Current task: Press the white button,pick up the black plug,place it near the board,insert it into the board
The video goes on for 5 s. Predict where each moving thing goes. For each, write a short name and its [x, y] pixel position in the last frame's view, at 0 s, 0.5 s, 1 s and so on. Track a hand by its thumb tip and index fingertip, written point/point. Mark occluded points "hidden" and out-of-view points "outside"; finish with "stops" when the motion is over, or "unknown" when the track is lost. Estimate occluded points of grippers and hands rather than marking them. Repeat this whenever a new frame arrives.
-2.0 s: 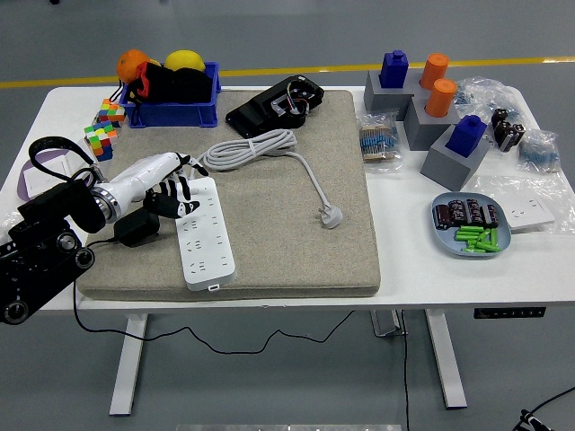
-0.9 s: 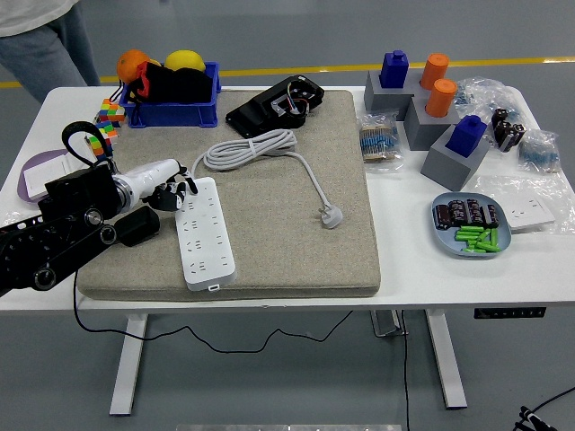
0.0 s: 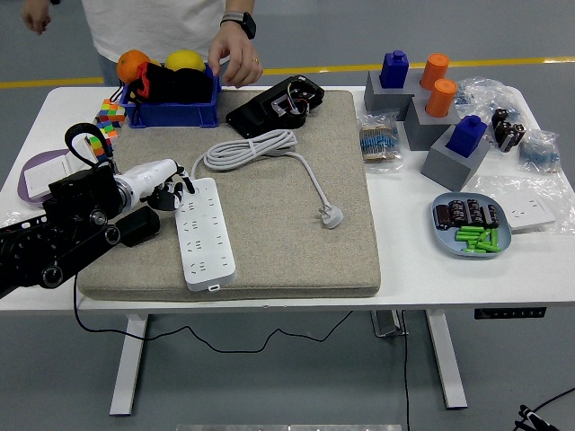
black plug adapter: [137, 225] [137, 225] [137, 225] [137, 225] [137, 225] [137, 225] [137, 225] [137, 225] [139, 224] [149, 220] [166, 219]
white and black robot hand: [181, 186]/[193, 192] [188, 154]/[201, 159] [176, 152]/[191, 151] [163, 193]/[166, 170] [142, 221]/[145, 190] [129, 237]/[136, 209] [131, 238]/[139, 212] [133, 236]/[141, 213] [136, 235]/[144, 212] [145, 231]/[153, 208] [161, 230]/[170, 207]
human hand with watch and ring on the right: [215, 74]/[226, 82] [192, 154]/[226, 185] [188, 169]/[217, 182] [188, 169]/[220, 190] [189, 170]/[219, 188] stops
human hand on the left: [47, 24]/[40, 33] [120, 12]/[113, 13] [131, 24]/[124, 25] [134, 29]/[126, 30] [131, 33]/[123, 33] [129, 34]/[121, 33] [128, 33]/[121, 32] [137, 14]/[135, 9] outside outside outside

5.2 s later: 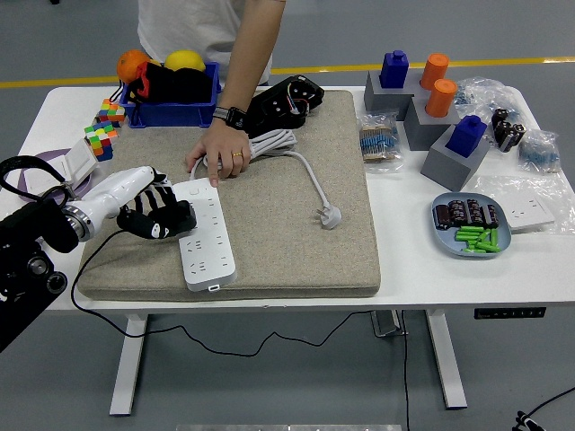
black plug adapter: [172, 219] [178, 219] [176, 218] [181, 219] [186, 219] [186, 218] [186, 219] [186, 219] [187, 217] [188, 215] [184, 212]
white and black robot hand: [167, 230]/[176, 207] [173, 230]/[181, 206] [171, 229]/[181, 205] [178, 230]/[187, 206] [183, 231]/[193, 207] [183, 231]/[194, 206] [186, 233]/[196, 207] [187, 233]/[197, 207] [190, 233]/[199, 206] [193, 233]/[201, 205] [190, 228]/[198, 200]

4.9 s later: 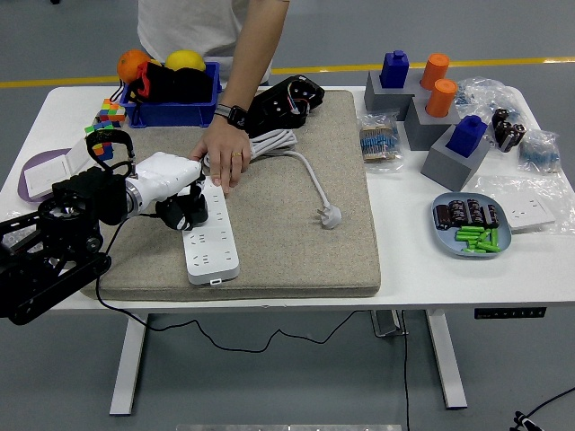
white and black robot hand: [190, 227]/[198, 199] [190, 232]/[199, 205] [190, 235]/[199, 208] [193, 236]/[201, 209] [197, 238]/[204, 211] [203, 235]/[211, 214] [204, 235]/[221, 209] [212, 220]/[226, 189] [184, 197]/[190, 162] [134, 187]/[130, 151] [102, 180]/[89, 136]
human hand with watch and ring on the right: [192, 167]/[217, 185] [190, 169]/[216, 186] [190, 169]/[216, 186] [191, 169]/[216, 186] [192, 170]/[217, 187] [191, 170]/[217, 188] [191, 170]/[217, 188] [192, 167]/[216, 186] [191, 151]/[219, 166] [189, 129]/[226, 141] outside

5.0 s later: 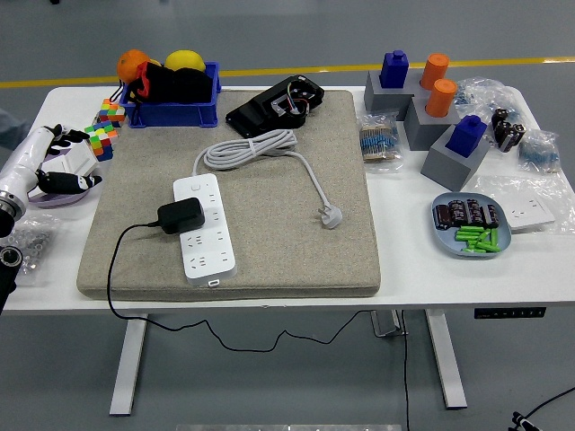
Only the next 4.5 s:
white and black robot hand: [102, 180]/[89, 136] [93, 185]/[79, 143] [97, 185]/[83, 143] [100, 184]/[85, 142] [105, 181]/[91, 140] [109, 180]/[95, 138] [109, 177]/[94, 135] [112, 178]/[97, 136] [114, 182]/[97, 135] [115, 183]/[98, 135]

